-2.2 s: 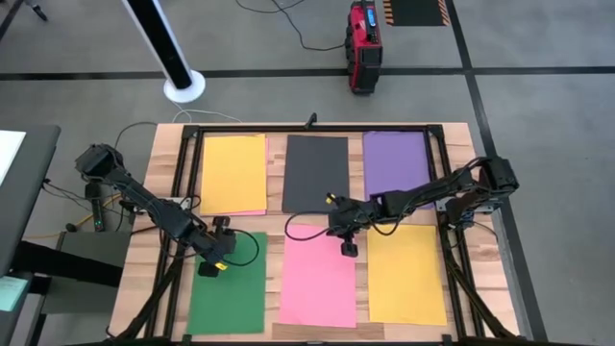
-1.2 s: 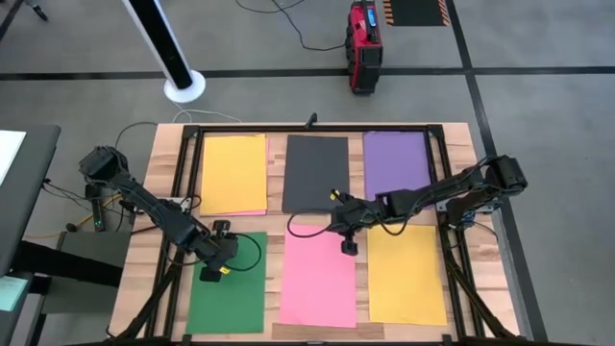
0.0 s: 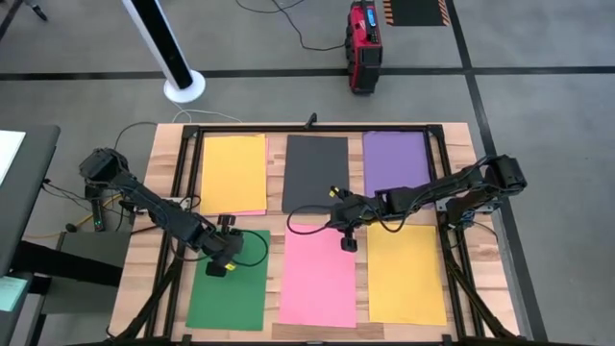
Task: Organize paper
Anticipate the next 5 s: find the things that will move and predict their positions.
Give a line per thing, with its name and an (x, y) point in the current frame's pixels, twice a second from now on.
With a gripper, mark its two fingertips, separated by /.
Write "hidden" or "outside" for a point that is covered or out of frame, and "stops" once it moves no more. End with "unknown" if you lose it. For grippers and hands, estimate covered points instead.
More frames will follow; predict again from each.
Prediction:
yellow paper sheet: (234, 174) (234, 174) (234, 174) (233, 173) (232, 171) (233, 170) (235, 170) (239, 172) (247, 180) (260, 187) (261, 187)
left gripper: (229, 256)/(231, 252) (235, 242)/(236, 234) (242, 228)/(242, 216) (245, 220)/(245, 209) (245, 215)/(245, 209) (244, 211)/(244, 207) (245, 207)/(245, 204) (247, 206)/(247, 202) (252, 211)/(252, 208) (262, 213)/(262, 210) (263, 213)/(263, 210)
right gripper: (325, 227)/(324, 224) (325, 223)/(324, 220) (325, 219)/(325, 215) (325, 217)/(325, 213) (325, 216)/(325, 212) (325, 216)/(325, 212) (325, 215)/(324, 212) (324, 215)/(323, 212) (310, 210)/(308, 201) (283, 210)/(282, 197) (275, 210)/(273, 195)

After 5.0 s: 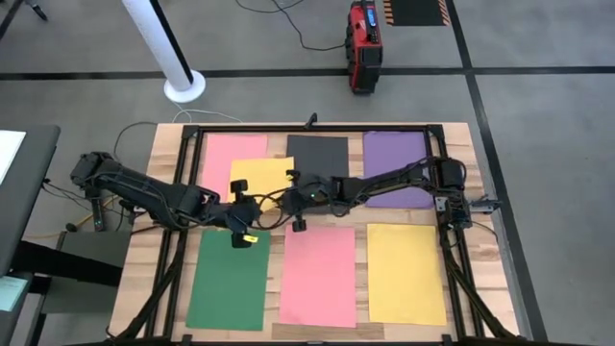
yellow paper sheet: (261, 187) (267, 183) (270, 185) (305, 197) (337, 213) (368, 230) (383, 240) (388, 246) (392, 252) (397, 257) (401, 259)
pink paper sheet: (318, 275) (318, 275) (318, 275) (319, 276) (325, 279) (331, 283) stops
left gripper: (263, 213)/(263, 210) (258, 200)/(257, 197) (244, 179)/(243, 176) (242, 176)/(241, 173) (247, 186)/(246, 183) (252, 197)/(251, 194) (265, 207)/(264, 204) (284, 217)/(284, 213) (304, 227)/(304, 223) (314, 241)/(315, 237) (321, 247)/(322, 243)
right gripper: (275, 210)/(273, 195) (274, 198)/(273, 194) (287, 189)/(287, 185) (323, 189)/(323, 186) (349, 199)/(349, 196) (374, 209)/(374, 206) (387, 215)/(387, 212) (390, 219)/(390, 216) (394, 222)/(394, 219) (399, 226)/(399, 223) (402, 227)/(402, 225)

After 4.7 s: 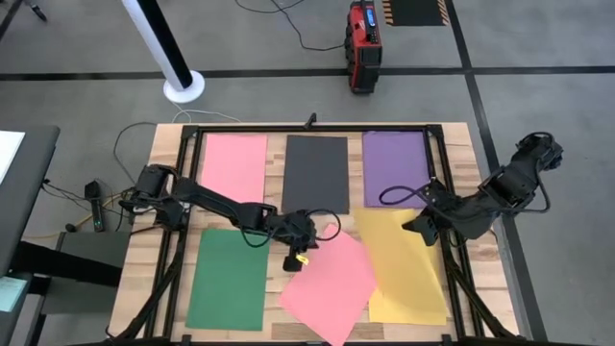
yellow paper sheet: (399, 259) (402, 260) (405, 260) (406, 261) (405, 261) (405, 259) (405, 258) (400, 271) (396, 282) (396, 283) (403, 278)
pink paper sheet: (333, 284) (332, 283) (331, 280) (329, 275) (326, 272) (320, 272) (314, 272) stops
left gripper: (318, 247)/(319, 243) (323, 246)/(324, 243) (326, 245)/(327, 241) (318, 244)/(318, 240) (310, 243)/(310, 239) (305, 242)/(305, 238) (299, 241)/(299, 237) (302, 235)/(302, 232) (303, 230)/(303, 226) stops
right gripper: (402, 228)/(402, 225) (403, 227)/(403, 224) (404, 227)/(404, 224) (405, 226)/(405, 223) (405, 226)/(405, 223) (404, 227)/(404, 224) (403, 228)/(403, 225) (398, 240)/(398, 237) (395, 249)/(395, 245) (402, 244)/(402, 240) (408, 245)/(407, 241)

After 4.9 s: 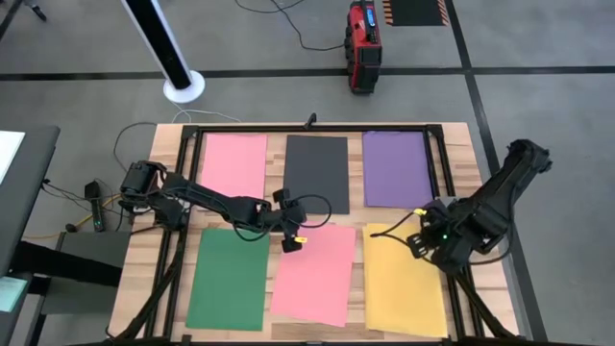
left gripper: (302, 225)/(302, 221) (301, 225)/(301, 221) (301, 225)/(301, 221) (302, 225)/(302, 221) (304, 224)/(304, 221) (306, 224)/(306, 220) (301, 225)/(300, 222) (294, 225)/(293, 222) (291, 224)/(290, 221) stops
right gripper: (407, 245)/(407, 241) (408, 246)/(407, 241) (408, 247)/(407, 241) (403, 249)/(401, 243) (395, 251)/(393, 246) (387, 254)/(385, 249) (369, 260)/(365, 254) (353, 267)/(348, 258) (355, 270)/(351, 262) (357, 277)/(353, 269) (357, 281)/(353, 272)

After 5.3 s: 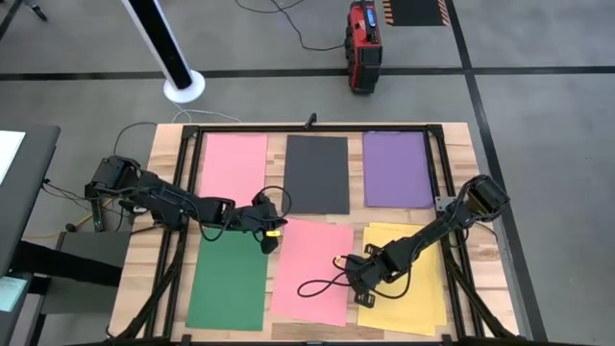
yellow paper sheet: (397, 280) (403, 276) (404, 276) (404, 276) (404, 276) (404, 276) (406, 275) (409, 272) stops
right gripper: (359, 283)/(356, 273) (367, 281)/(365, 271) (370, 282)/(368, 272) (387, 314)/(385, 306) (411, 328)/(409, 322) (412, 329)/(410, 323) (414, 327)/(412, 321) (419, 324)/(417, 318) (425, 322)/(424, 317) (419, 323)/(417, 317) (371, 295)/(368, 289)

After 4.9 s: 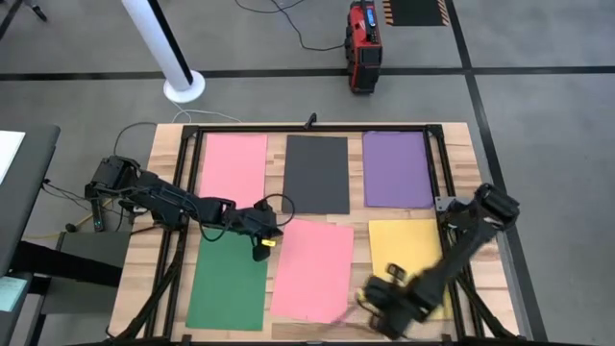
pink paper sheet: (312, 271) (312, 271) (311, 273) (316, 277) (318, 277) (317, 275) (320, 274) stops
left gripper: (283, 234)/(283, 231) (281, 235)/(281, 232) (266, 226)/(266, 223) (264, 225)/(264, 222) (263, 225)/(263, 222) (262, 224)/(262, 221) (258, 222)/(258, 219) (255, 220)/(255, 216) stops
right gripper: (381, 304)/(379, 297) (327, 261)/(324, 257) (324, 261)/(321, 257) (327, 264)/(325, 259) (328, 264)/(326, 259) (327, 262)/(325, 257) (329, 259)/(327, 255) (331, 257)/(329, 253) (330, 253)/(328, 249) stops

